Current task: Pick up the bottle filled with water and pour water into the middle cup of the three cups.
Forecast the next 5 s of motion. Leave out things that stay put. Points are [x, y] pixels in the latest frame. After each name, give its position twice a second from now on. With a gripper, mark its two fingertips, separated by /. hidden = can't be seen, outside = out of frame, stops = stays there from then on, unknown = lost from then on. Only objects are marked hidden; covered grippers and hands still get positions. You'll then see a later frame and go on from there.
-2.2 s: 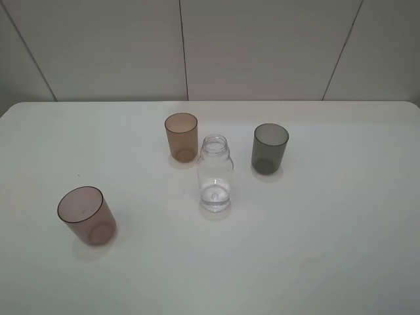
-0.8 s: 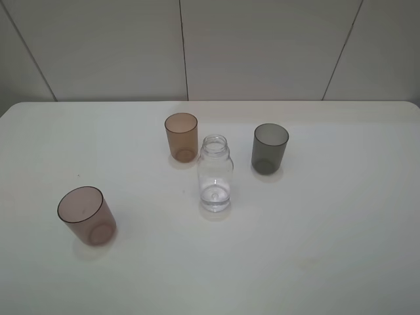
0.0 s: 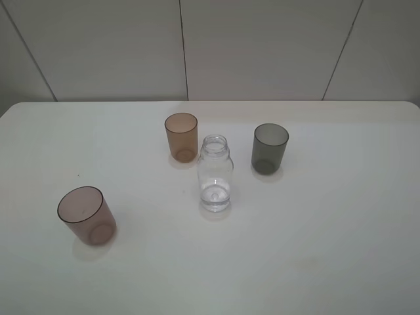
black robot gripper: outside [392, 84]/[415, 64] [274, 144]/[328, 110] [242, 190]/[291, 151] [212, 196]/[259, 159] [201, 195]/[246, 162] [197, 191]/[242, 161] [195, 186]/[240, 160] [191, 181]/[237, 157] [190, 175]/[235, 154] [190, 174]/[235, 155]

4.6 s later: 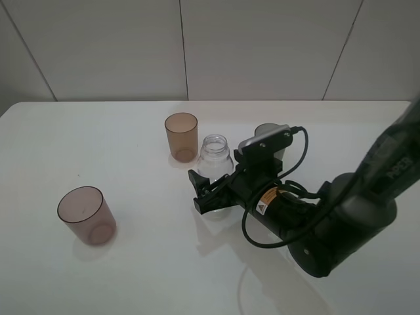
clear plastic bottle: [215, 174] [215, 173] [216, 159] [217, 144] [221, 123] [236, 82] [237, 78] [234, 84] [231, 89] [227, 91] [225, 90]
black robot gripper: [190, 173]/[235, 154] [190, 173]/[235, 155] [191, 162]/[235, 142] [191, 150]/[235, 128] [196, 133]/[238, 109] [216, 95]/[249, 68] [220, 93]/[244, 62] [221, 100]/[235, 65] [222, 107]/[227, 68] [219, 111]/[219, 69] [218, 110]/[215, 67]

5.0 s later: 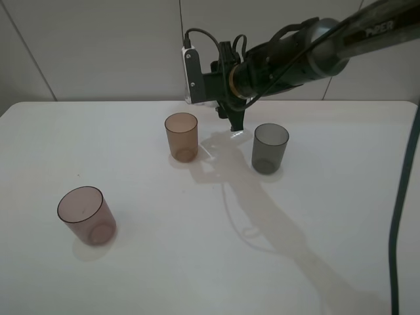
clear plastic bottle: [225, 89] [222, 89] [220, 92] [219, 95] [218, 92] [218, 90] [216, 81] [215, 74] [217, 72] [216, 69] [212, 66]
black robot gripper: [218, 110]/[215, 66] [217, 110]/[210, 68] [216, 113]/[207, 72] [217, 117]/[205, 77] [218, 114]/[202, 76] [219, 112]/[202, 75] [218, 103]/[199, 68] [219, 97]/[198, 61] [222, 94]/[199, 61] [221, 91]/[196, 58] [218, 88]/[192, 56]

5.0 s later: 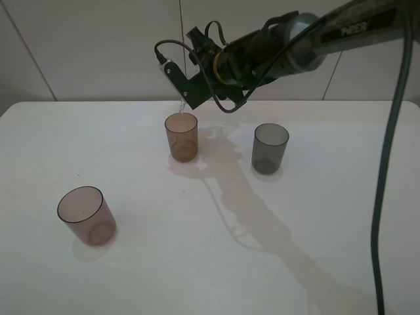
clear plastic bottle: [212, 66] [213, 66] [211, 66] [209, 66] [208, 67] [205, 68] [198, 70] [191, 63] [207, 43] [213, 60] [211, 103]
black robot gripper: [218, 88]/[192, 56] [220, 88]/[192, 57] [219, 88]/[190, 57] [218, 88]/[187, 59] [218, 88]/[186, 61] [216, 89]/[183, 62] [208, 91]/[175, 64] [199, 86]/[171, 57] [191, 50]/[214, 29] [187, 66]/[230, 47] [185, 116]/[228, 94]

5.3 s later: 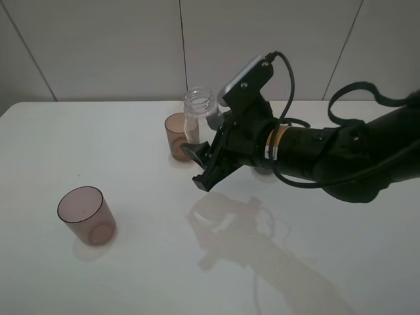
clear plastic bottle: [209, 131] [207, 149] [204, 168] [202, 179] stops
black robot gripper: [183, 148]/[227, 125] [179, 163]/[224, 140] [174, 179]/[221, 155] [177, 172]/[225, 146] [187, 135]/[235, 105] [274, 113]/[323, 84] outside outside outside outside outside

